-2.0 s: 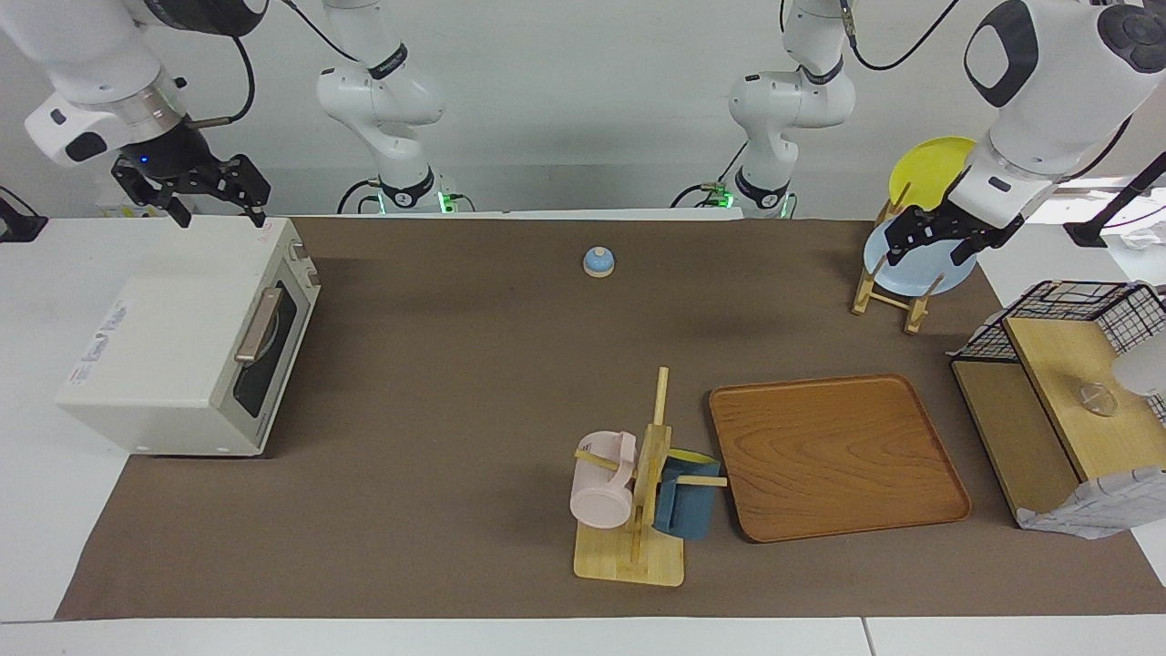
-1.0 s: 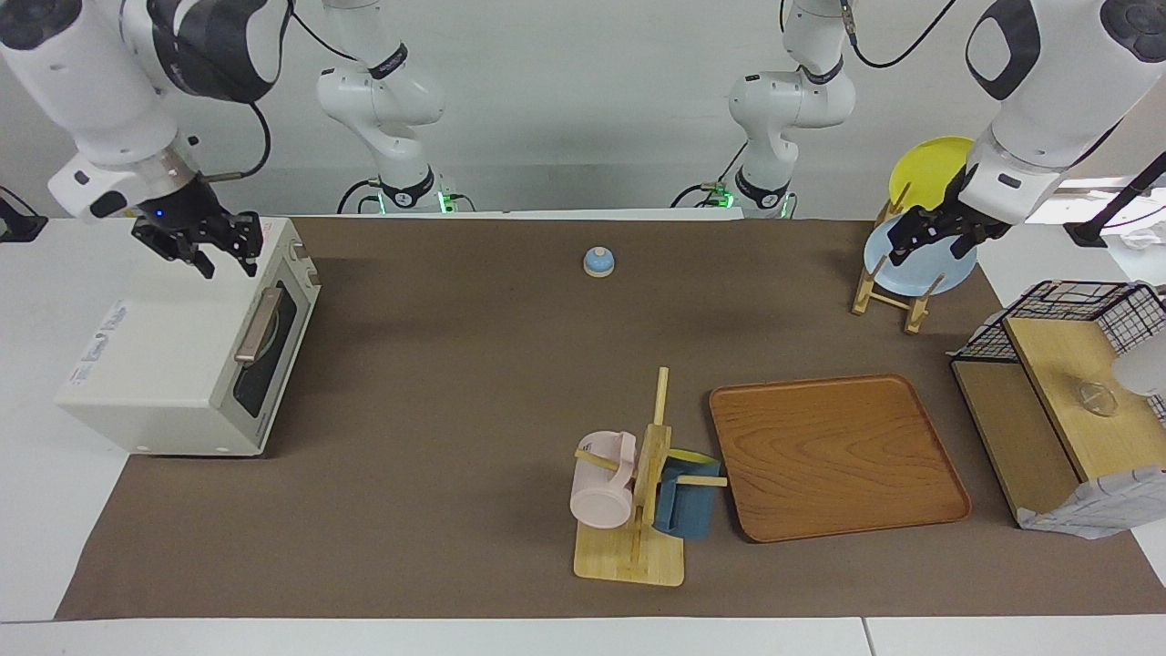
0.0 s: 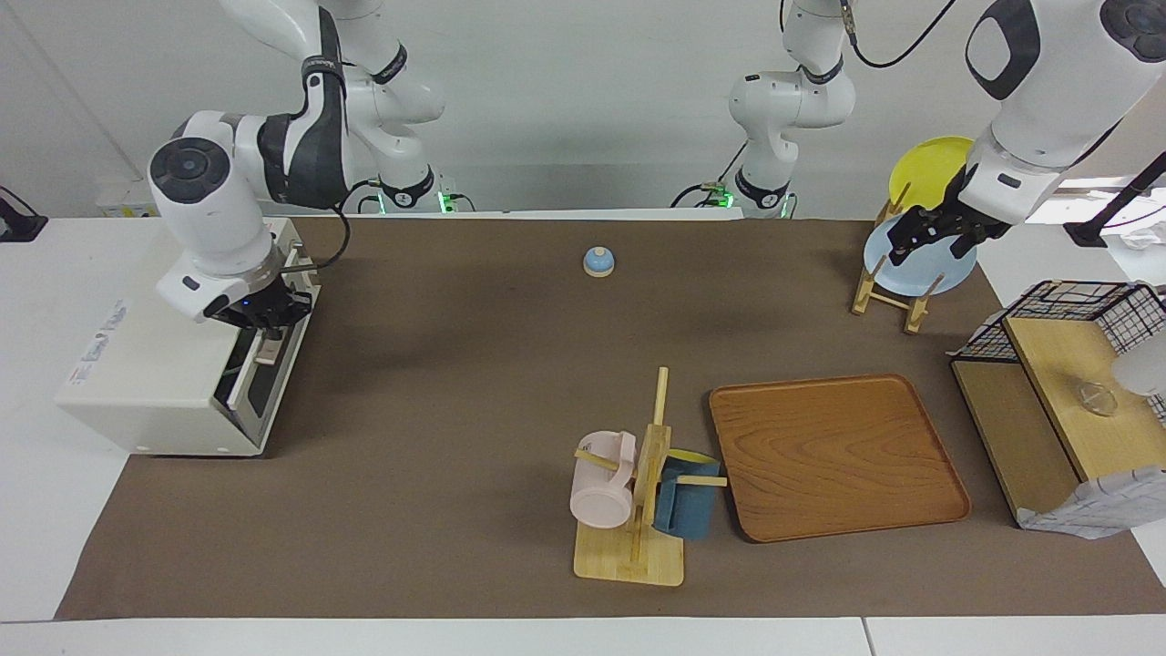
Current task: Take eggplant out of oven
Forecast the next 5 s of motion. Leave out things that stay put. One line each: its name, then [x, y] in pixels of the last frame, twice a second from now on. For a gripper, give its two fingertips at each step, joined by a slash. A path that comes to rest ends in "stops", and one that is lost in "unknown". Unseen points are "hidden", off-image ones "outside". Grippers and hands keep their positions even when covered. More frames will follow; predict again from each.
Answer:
toaster oven door: [273, 346] [317, 364] [330, 375] stops
pale green plate: hidden [257, 341] [263, 341] [277, 343] [279, 343] [325, 346] [451, 353] [573, 353] [624, 371] [623, 386] [623, 386]
dark purple eggplant: hidden hidden hidden [277, 341] [277, 341] [323, 343] [446, 350] [566, 349] [619, 358] stops
robot's left gripper: [898, 261]/[955, 253] [898, 261]/[955, 253] [898, 261]/[955, 253] [898, 261]/[955, 253] [898, 261]/[955, 253] [898, 261]/[955, 253] [898, 261]/[955, 253] [898, 261]/[955, 253] [865, 265]/[921, 259] [785, 296]/[838, 293] [638, 342]/[684, 331]
robot's right gripper: [274, 333]/[275, 333] [369, 399]/[370, 399] [386, 397]/[396, 397] [329, 343]/[357, 344] [321, 342]/[346, 344] [336, 342]/[337, 342] [475, 339]/[476, 339] [632, 359]/[633, 359] [659, 368]/[664, 369] [543, 409]/[586, 416] [422, 422]/[423, 422]

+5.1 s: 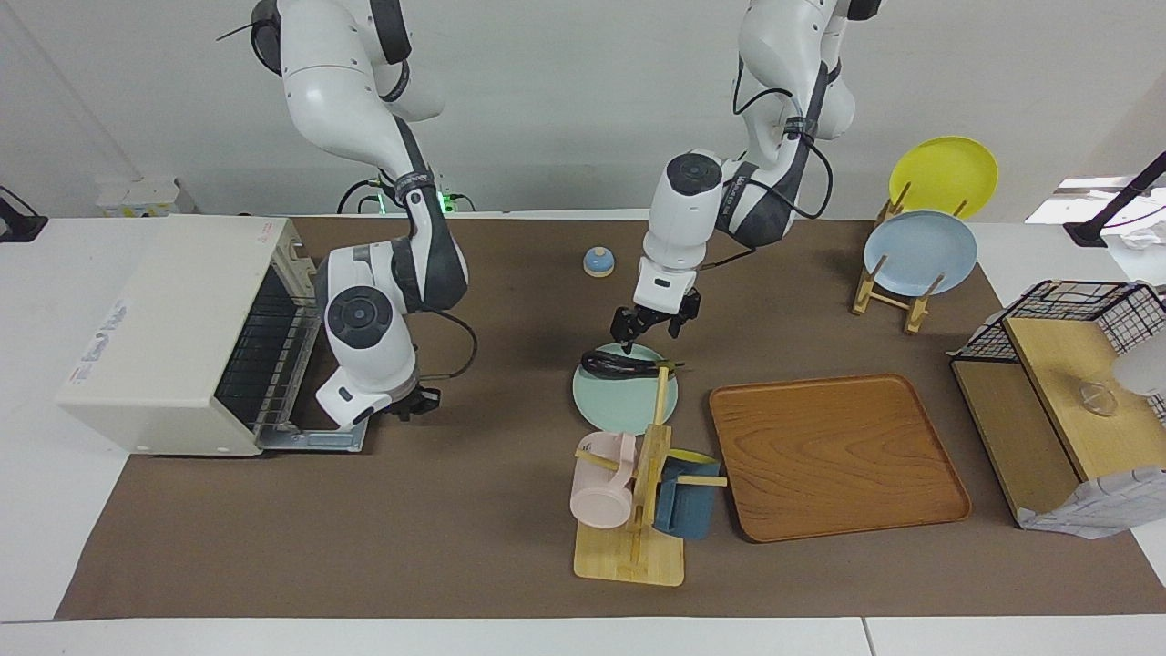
toaster oven door: [330, 375] [329, 375] [314, 361] [272, 346] stops
dark purple eggplant: [625, 364] [625, 364] [625, 364] [630, 373] [639, 377] [691, 389] [747, 401] [776, 407] [861, 429] [874, 468] [865, 465]
robot's left gripper: [628, 352]/[671, 337] [612, 387]/[644, 359] [600, 384]/[630, 355] [605, 380]/[627, 360] [623, 377]/[639, 364] [707, 389]/[727, 378] [707, 389]/[727, 378] [741, 394]/[763, 386] [834, 411]/[854, 401] [850, 457]/[874, 452] [856, 386]/[908, 377]
robot's right gripper: [403, 416]/[404, 416] [380, 397]/[380, 397] [367, 384]/[367, 384] [249, 339]/[255, 338] [193, 265]/[256, 260] [177, 234]/[249, 235] [188, 223]/[259, 224] [184, 222]/[254, 224] [189, 226]/[258, 227] stops

